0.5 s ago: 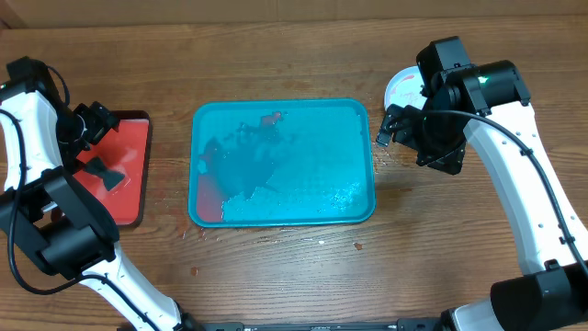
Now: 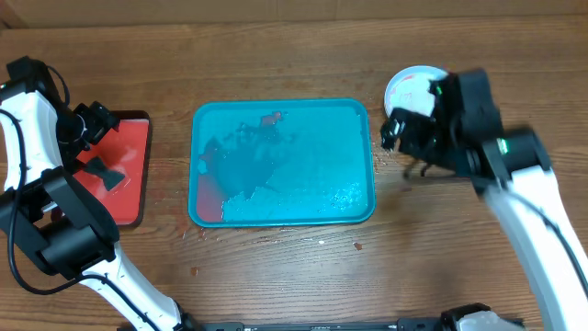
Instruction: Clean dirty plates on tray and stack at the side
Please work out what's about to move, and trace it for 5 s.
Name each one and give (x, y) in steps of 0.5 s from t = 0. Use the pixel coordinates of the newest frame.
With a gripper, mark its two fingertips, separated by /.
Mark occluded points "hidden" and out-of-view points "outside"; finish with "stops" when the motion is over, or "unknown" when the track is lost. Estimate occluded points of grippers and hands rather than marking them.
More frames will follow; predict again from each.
robot's left gripper: (88, 165)/(117, 131) (88, 164)/(117, 130) (88, 164)/(117, 130) (88, 164)/(117, 130) (88, 164)/(117, 130) (88, 164)/(117, 130) (88, 164)/(117, 130) (88, 164)/(117, 130) (88, 165)/(117, 131) (85, 140)/(125, 111) (111, 192)/(157, 168)
robot's right gripper: (383, 131)/(429, 144) (403, 165)/(441, 169) (413, 184)/(451, 178) (421, 184)/(463, 177) (429, 183)/(472, 179) (426, 186)/(471, 183) stops

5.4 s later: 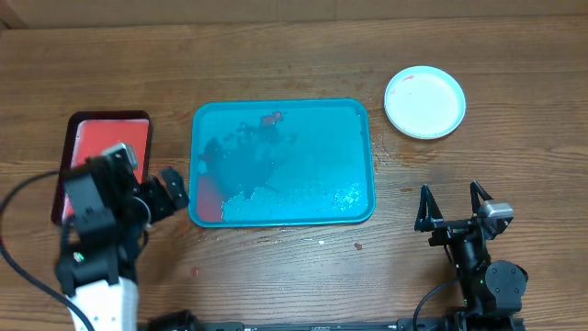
robot's left gripper: (134, 196)/(179, 176) (158, 194)/(201, 187) (158, 194)/(203, 190) (164, 194)/(212, 193) (164, 193)/(213, 194) (159, 195)/(208, 193) stops

